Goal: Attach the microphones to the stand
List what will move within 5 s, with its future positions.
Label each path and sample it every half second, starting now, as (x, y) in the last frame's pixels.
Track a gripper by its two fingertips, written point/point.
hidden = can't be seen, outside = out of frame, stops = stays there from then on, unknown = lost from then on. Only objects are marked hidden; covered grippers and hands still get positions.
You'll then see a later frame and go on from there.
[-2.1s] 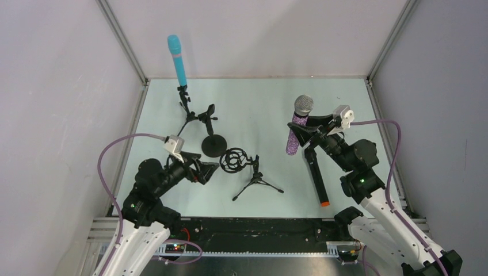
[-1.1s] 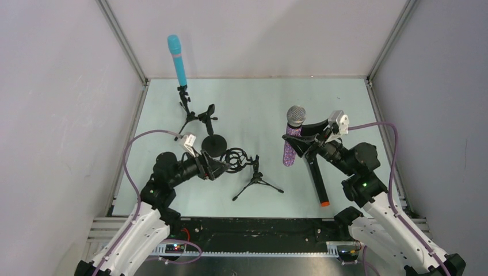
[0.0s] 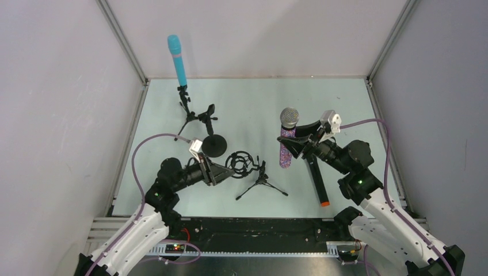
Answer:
purple glitter microphone: (287, 137) (286, 137) (285, 138) (283, 139) (273, 140) (255, 139) (243, 138) (231, 142) (229, 143) stops
robot's left gripper: (231, 170)/(234, 172) (227, 168)/(236, 174) (220, 160)/(231, 164) (199, 144)/(216, 144) (181, 147)/(204, 150) (174, 153)/(197, 156) (178, 156)/(200, 158) (181, 157)/(203, 159) stops
robot's right gripper: (279, 136)/(285, 128) (278, 136)/(284, 128) (278, 137)/(284, 129) (274, 139)/(280, 131) (264, 138)/(269, 130) (246, 139)/(250, 129) (234, 138)/(238, 128) (221, 145)/(224, 134) (221, 145)/(224, 134) (220, 146)/(223, 135) (220, 149)/(223, 138)

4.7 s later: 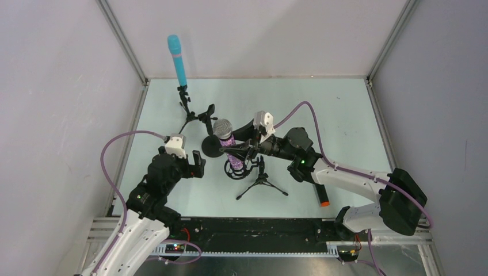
purple glitter microphone: (229, 144) (228, 148) (229, 146) (231, 148) (232, 149) (236, 156) stops
robot's left gripper: (183, 157)/(204, 160) (183, 157)/(204, 160) (183, 157)/(204, 160) (183, 157)/(204, 160) (183, 157)/(204, 160) (183, 157)/(204, 160) (183, 157)/(204, 160) (183, 157)/(205, 160) (184, 156)/(206, 160) (188, 149)/(209, 153) (188, 152)/(209, 156)
robot's right gripper: (220, 147)/(223, 136) (221, 153)/(223, 142) (222, 150)/(225, 139) (224, 151)/(227, 142) (225, 154)/(229, 144) (223, 159)/(232, 137) (227, 157)/(237, 134) (244, 158)/(255, 135) (265, 160)/(278, 143) (262, 174)/(269, 155) (257, 173)/(261, 155)

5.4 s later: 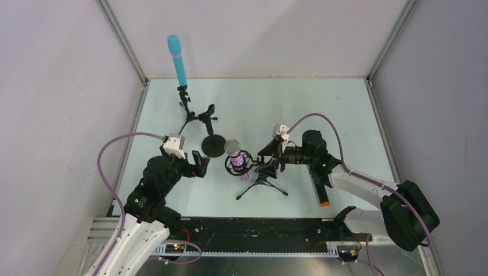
purple glitter microphone: (237, 159) (237, 159) (236, 158) (236, 156) (239, 147) (244, 130) (252, 111) (259, 92) (280, 77) (306, 64) (321, 63)
black tripod stand with shock mount ring: (253, 172) (253, 172) (253, 172) (253, 171) (256, 165) (258, 153) (262, 136) (267, 120) (284, 108) (305, 98) (315, 99)
robot's right gripper: (254, 169)/(257, 154) (251, 168)/(252, 153) (251, 169)/(251, 161) (250, 168)/(251, 160) (252, 159)/(254, 151) (255, 144)/(259, 136) (260, 131)/(266, 124) (264, 109)/(271, 103) (283, 86)/(291, 82) (306, 80)/(315, 78) (320, 80)/(329, 79)

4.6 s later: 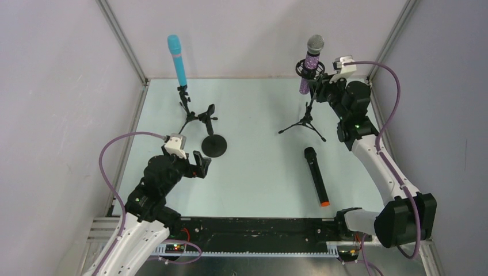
purple glitter microphone: (310, 63) (325, 64) (338, 65) (338, 70) (334, 85) (332, 91) stops
black tripod stand with shock mount ring: (308, 98) (319, 99) (327, 101) (327, 104) (325, 113) (325, 117) stops
robot's left gripper: (190, 154)/(210, 158) (191, 154)/(211, 159) (191, 155)/(211, 159) (191, 155)/(211, 159) (191, 155)/(211, 159) (191, 155)/(211, 159) (191, 155)/(211, 159) (191, 155)/(211, 159) (193, 157)/(213, 161) (194, 140)/(215, 142) (193, 102)/(216, 106)
robot's right gripper: (309, 80)/(318, 78) (327, 79)/(336, 79) (332, 80)/(341, 81) (330, 87)/(339, 88) (325, 104)/(333, 105) (322, 103)/(336, 106) (319, 100)/(339, 105) (322, 109)/(342, 116) (318, 130)/(335, 137) (310, 147)/(325, 154) (306, 153)/(321, 158)

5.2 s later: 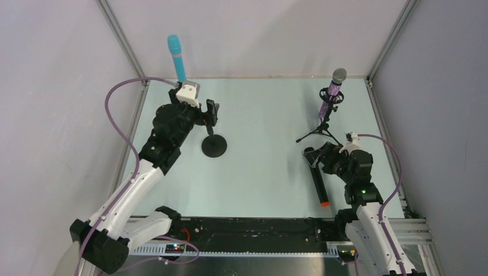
black round-base stand with clip: (212, 134) (212, 134) (212, 134) (215, 133) (224, 141) (243, 148) (251, 158) (257, 164) stops
robot's left gripper: (194, 97)/(218, 104) (200, 102)/(222, 110) (203, 113)/(222, 120) (211, 118)/(218, 120) (217, 122)/(224, 126) (241, 130)/(246, 137) (258, 143)/(261, 152) (262, 149)/(263, 159) (261, 141)/(263, 164) (262, 130)/(264, 156) (239, 108)/(253, 133)

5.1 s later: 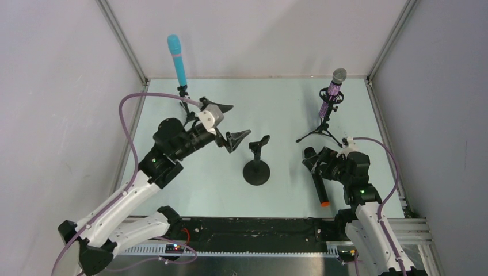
black microphone with orange end: (316, 176) (316, 176) (316, 176) (316, 176) (314, 176) (308, 174) (306, 168) (307, 156) (312, 151) (315, 153) (316, 154)
robot's left gripper: (234, 107)/(250, 130) (209, 130)/(230, 138) (208, 151)/(228, 156) (208, 160)/(227, 164) (209, 160)/(228, 164) (209, 160)/(228, 165) (207, 157)/(226, 161) (203, 157)/(223, 156) (207, 148)/(228, 152) (220, 126)/(240, 136) (246, 127)/(262, 140)
robot's right gripper: (304, 161)/(318, 166) (305, 156)/(321, 160) (302, 157)/(322, 160) (304, 164)/(325, 166) (302, 171)/(318, 169) (302, 170)/(310, 170) (300, 162)/(308, 162) (300, 147)/(308, 145) (306, 145)/(314, 143) (309, 147)/(317, 144) (309, 148)/(317, 146)

